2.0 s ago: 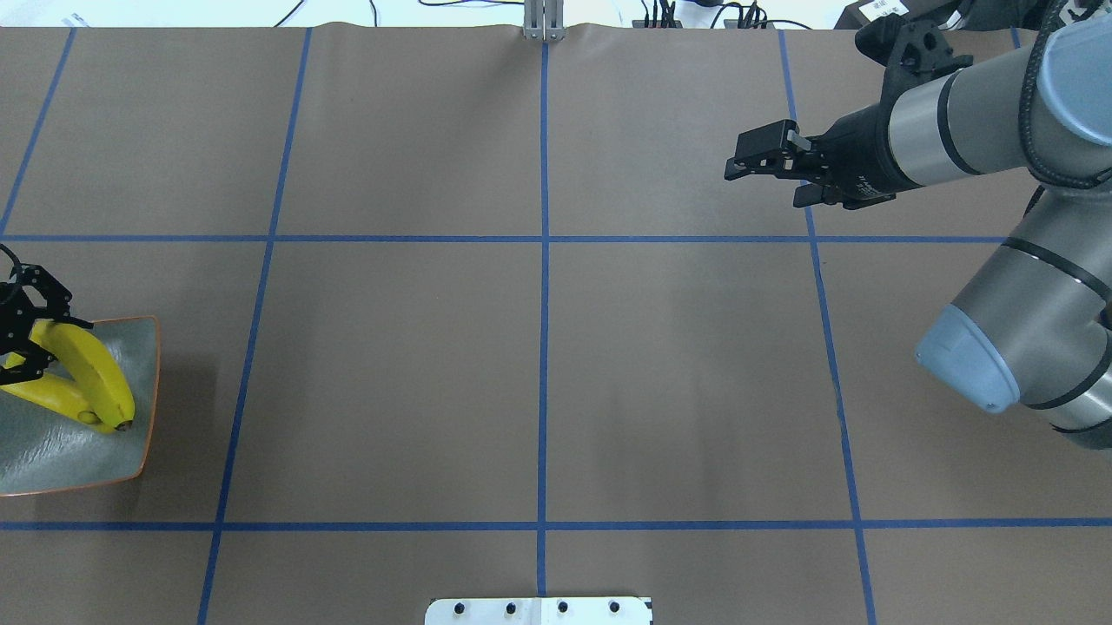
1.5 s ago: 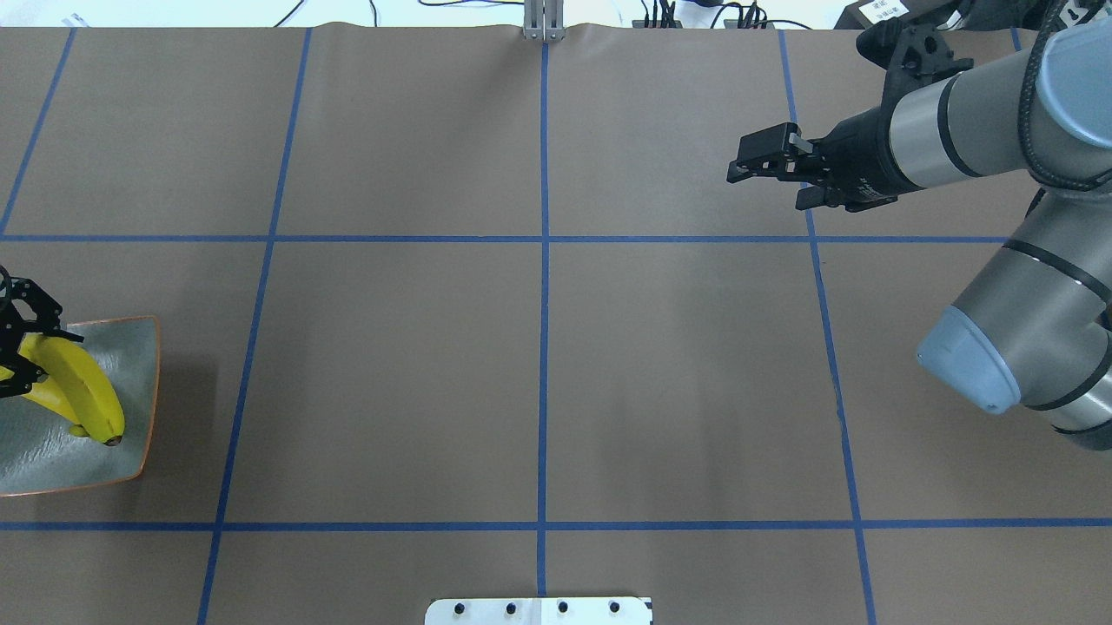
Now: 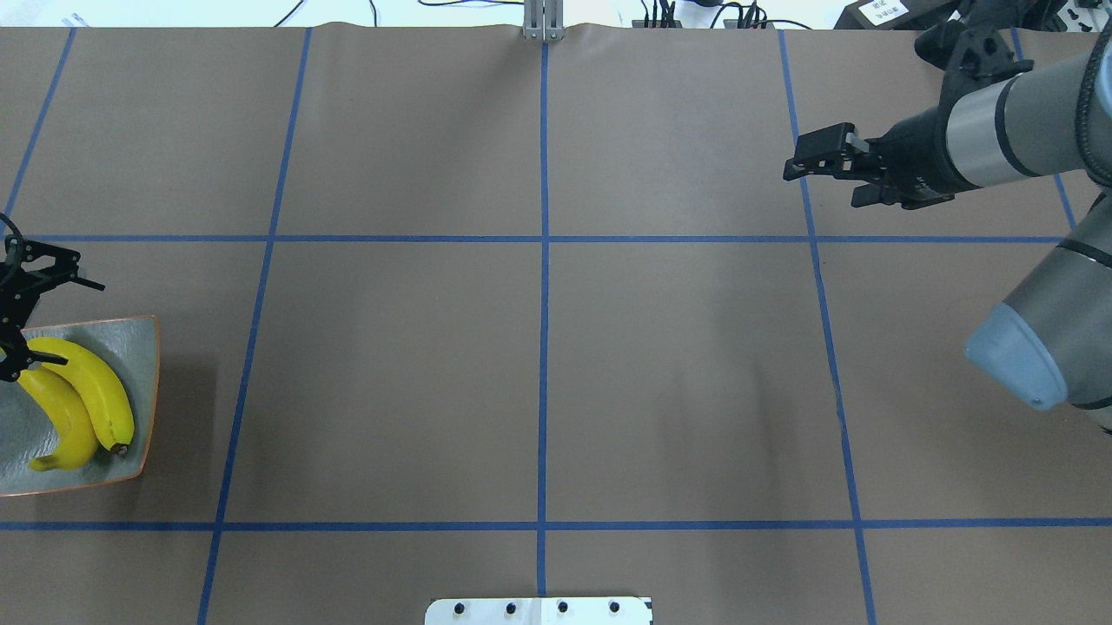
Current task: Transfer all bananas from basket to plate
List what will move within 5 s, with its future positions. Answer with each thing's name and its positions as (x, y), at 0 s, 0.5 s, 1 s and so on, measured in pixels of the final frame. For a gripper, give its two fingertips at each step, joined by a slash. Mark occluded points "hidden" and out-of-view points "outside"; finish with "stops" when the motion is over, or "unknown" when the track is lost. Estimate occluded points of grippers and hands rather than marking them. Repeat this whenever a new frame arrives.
robot's left gripper: (66, 355)/(100, 288) (98, 295)/(143, 237) (98, 247)/(157, 207) (92, 235)/(155, 210) (90, 229)/(153, 205) (89, 228)/(152, 200) (90, 227)/(152, 196) (91, 227)/(153, 193) (94, 227)/(155, 189) stops
robot's right gripper: (790, 172)/(852, 196) (916, 177)/(982, 189) (1062, 179)/outside outside outside outside outside outside outside outside outside

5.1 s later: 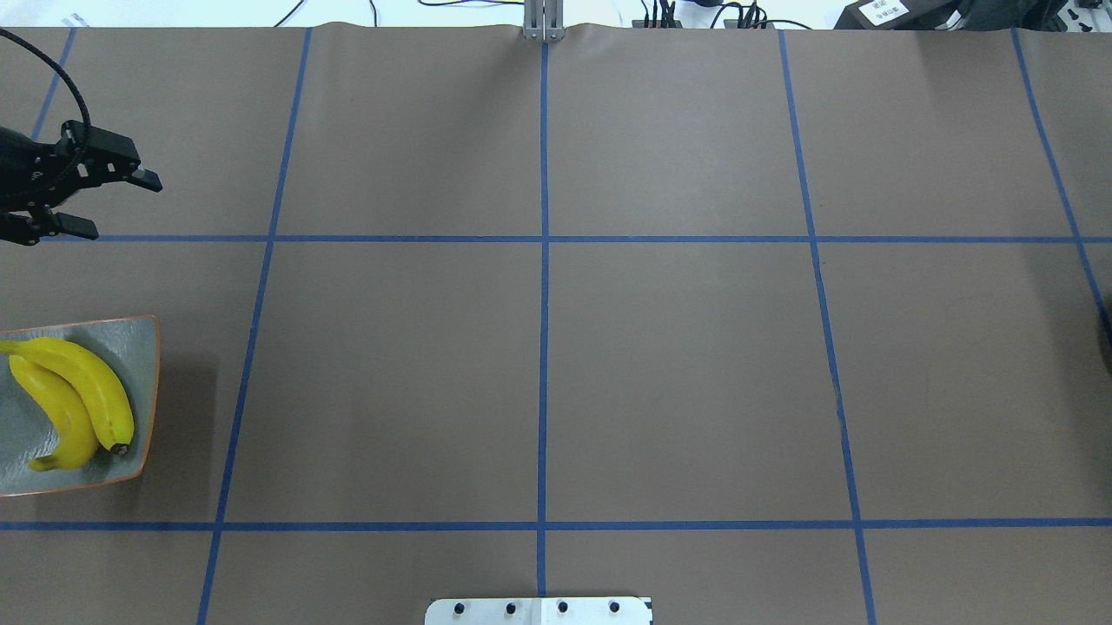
greenish-yellow banana: hidden hidden hidden hidden (837, 94) (770, 82) (662, 63) (590, 52) (582, 46) stops
robot's left gripper: (99, 227)/(157, 185) (106, 224)/(164, 181) (127, 207)/(184, 164) (184, 164)/(235, 110) (265, 130)/(304, 56) (386, 125)/(410, 39) (475, 134)/(490, 45) (516, 127)/(527, 38) (522, 122)/(532, 32) (526, 117)/(533, 31) (533, 96)/(535, 42)
robot's right gripper: outside outside outside (1017, 72)/(1044, 94) (868, 56)/(891, 83) (753, 38)/(767, 71) (669, 30)/(677, 67) (637, 31)/(643, 69) (631, 24)/(635, 64) stops

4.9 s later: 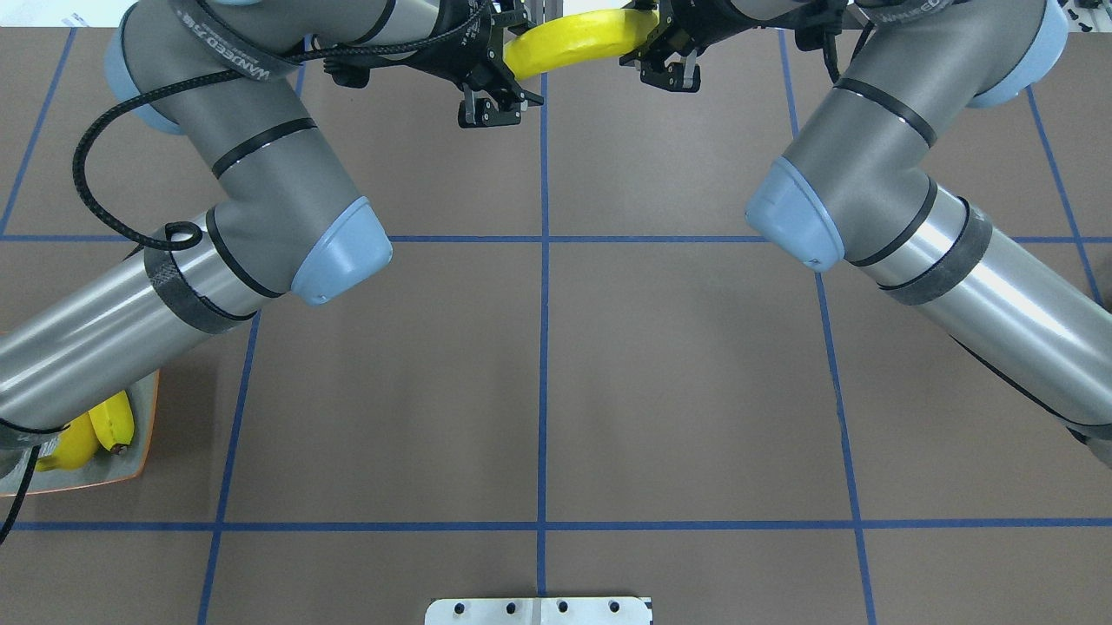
greenish-yellow banana: (579, 38) (580, 44) (570, 70) (476, 133) (359, 204) (224, 265) (127, 309) (84, 337) (72, 349) stops
robot's left gripper: (532, 98)/(535, 41) (534, 91)/(535, 48) (521, 96)/(522, 57) (438, 140)/(444, 103) (317, 221)/(331, 191) (183, 252)/(202, 228) (85, 281)/(104, 262) (54, 294)/(72, 277) (40, 325)/(58, 311) (44, 329)/(61, 316) (52, 320)/(68, 310)
robot's right gripper: (627, 20)/(628, 61) (630, 9)/(632, 64) outside/(664, 83) (704, 7)/(713, 97) (731, 31)/(751, 113) (762, 62)/(802, 126) (827, 87)/(885, 123) (906, 113)/(972, 125) stops

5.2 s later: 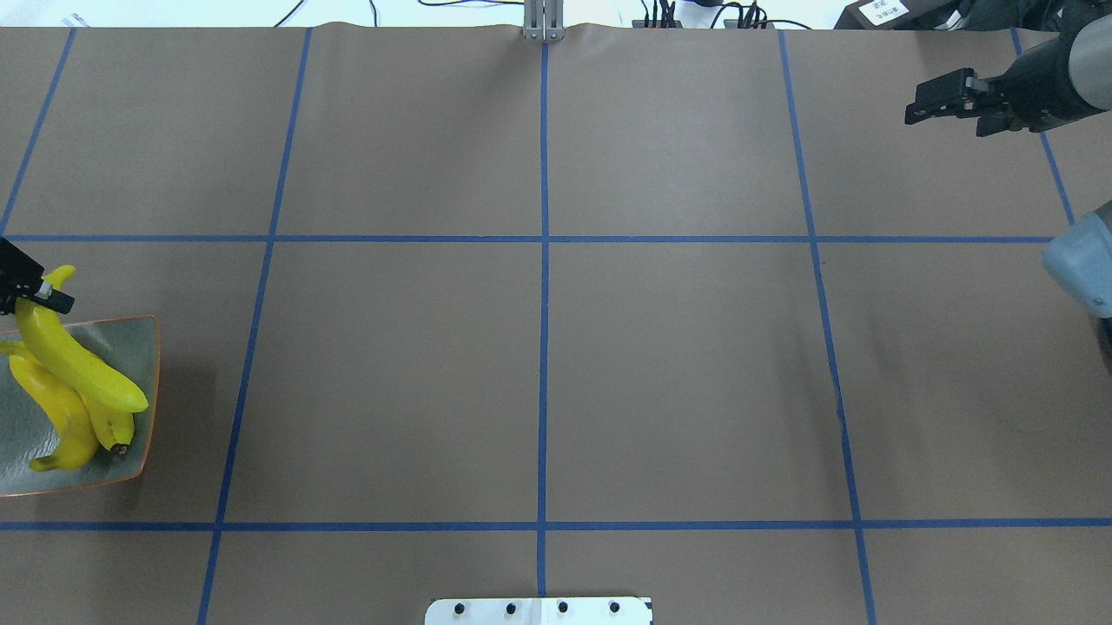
greenish-yellow banana: (73, 356) (82, 365) (78, 371) (111, 351) (108, 367) stops
robot's left gripper: (56, 318)/(73, 307) (69, 326)/(85, 316) (63, 333)/(79, 324) (55, 329)/(82, 316) (54, 324)/(84, 310) (24, 272)/(61, 254) outside/(9, 191) outside outside outside outside
robot's right gripper: (910, 116)/(976, 127) (909, 117)/(976, 127) (905, 114)/(971, 125) (900, 113)/(966, 126) (901, 110)/(967, 125) (916, 104)/(982, 120) (969, 118)/(1037, 128) (1110, 172)/outside outside outside outside

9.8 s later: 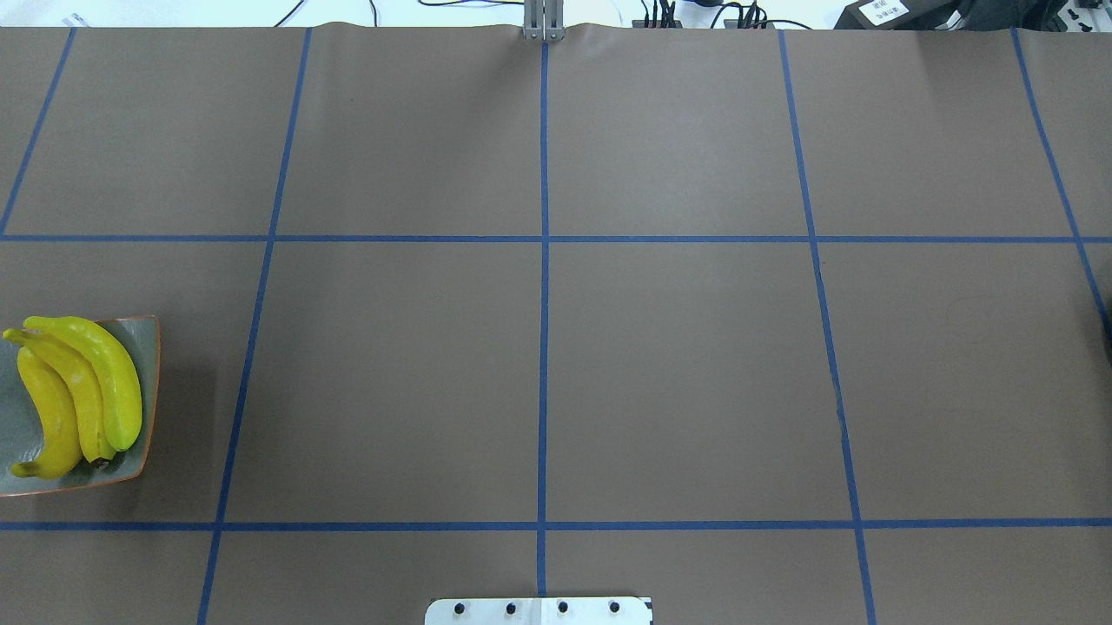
curved yellow banana: hidden hidden hidden hidden hidden hidden hidden hidden (1107, 151) (1054, 124) (843, 131)
robot's left gripper: outside outside outside outside outside outside outside outside/(8, 148) outside/(48, 101) (74, 79)/(125, 35) (212, 74)/(260, 15)
robot's right gripper: outside outside outside outside outside outside outside outside outside (1002, 99)/(1038, 110) (845, 102)/(878, 122)

